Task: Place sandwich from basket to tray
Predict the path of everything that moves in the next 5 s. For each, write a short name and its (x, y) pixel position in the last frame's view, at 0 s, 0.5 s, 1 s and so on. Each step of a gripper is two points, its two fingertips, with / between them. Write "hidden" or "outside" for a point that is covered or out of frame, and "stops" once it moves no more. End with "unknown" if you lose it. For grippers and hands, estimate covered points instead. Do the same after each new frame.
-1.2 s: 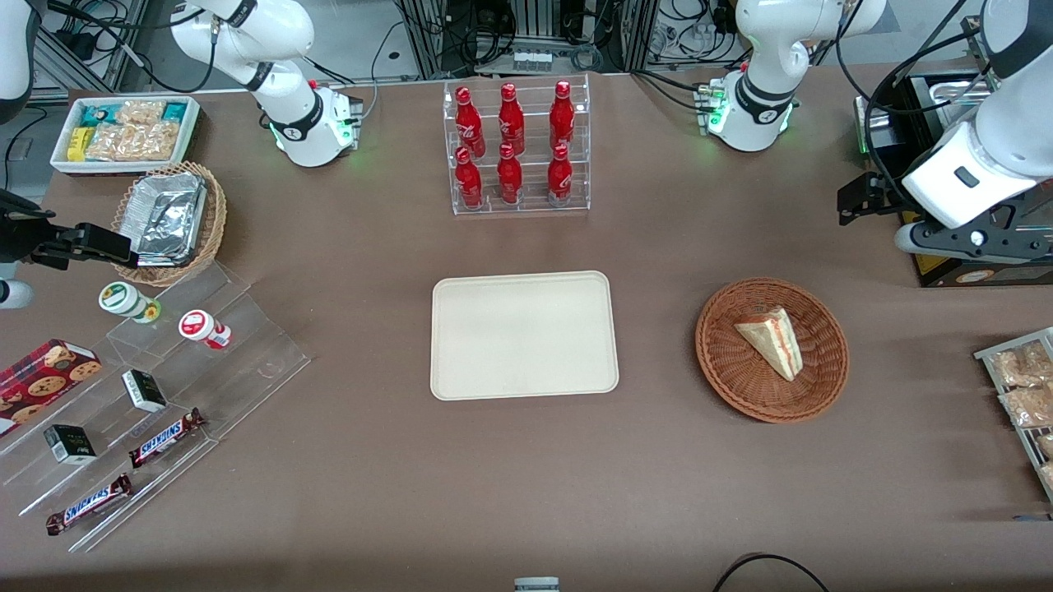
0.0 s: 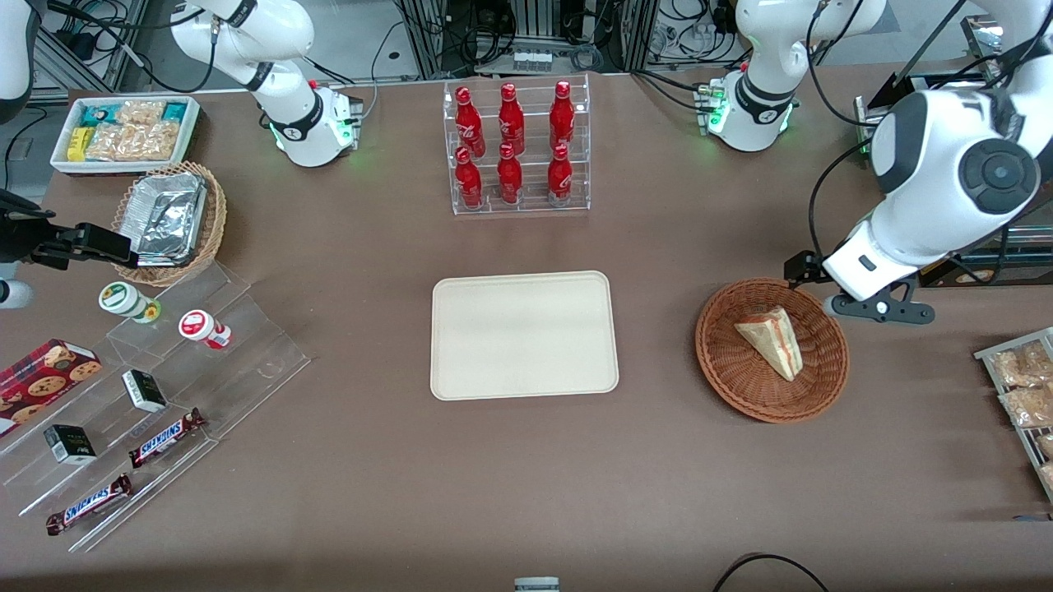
triangular sandwich: (773, 342) (773, 342) (773, 342) (773, 342) (773, 342) (773, 342) (771, 340) (754, 333) (682, 335) (626, 334) (570, 333)
gripper: (793, 285)/(849, 291) (781, 308)/(832, 310) (773, 328)/(813, 308) (768, 333)/(804, 307) (760, 336)/(793, 310) (756, 337)/(784, 314) (766, 328)/(776, 320) (755, 314)/(761, 310) (675, 308)/(683, 306) (583, 309)/(591, 308) (533, 313)/(540, 312)

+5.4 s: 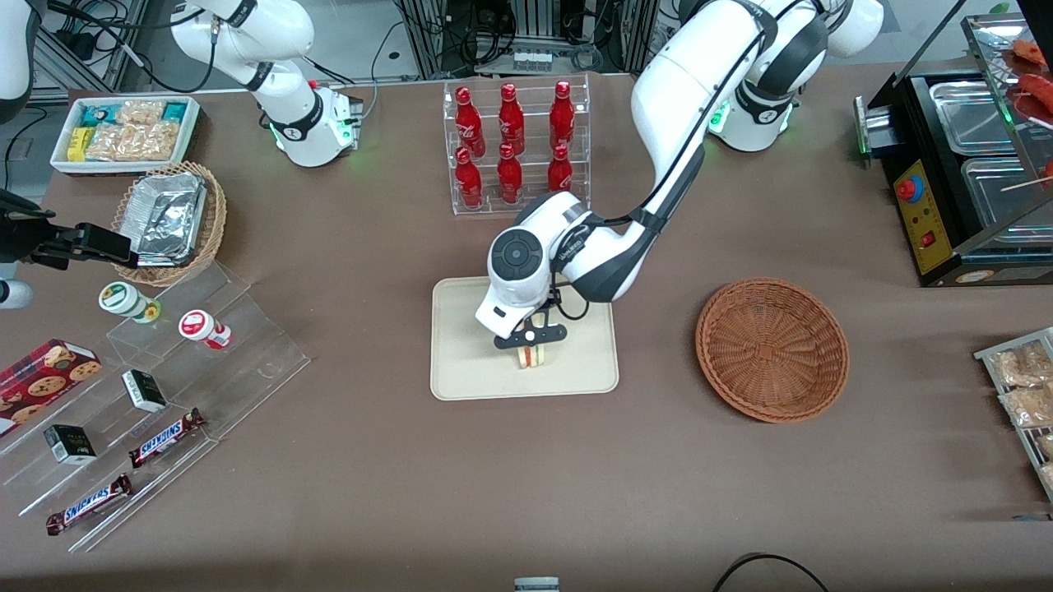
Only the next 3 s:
gripper: (524, 313)/(531, 312) (522, 311)/(529, 310) (501, 318)/(538, 311) (504, 322)/(551, 311) (557, 338)/(607, 325) (654, 340)/(709, 335) (744, 315)/(803, 316)

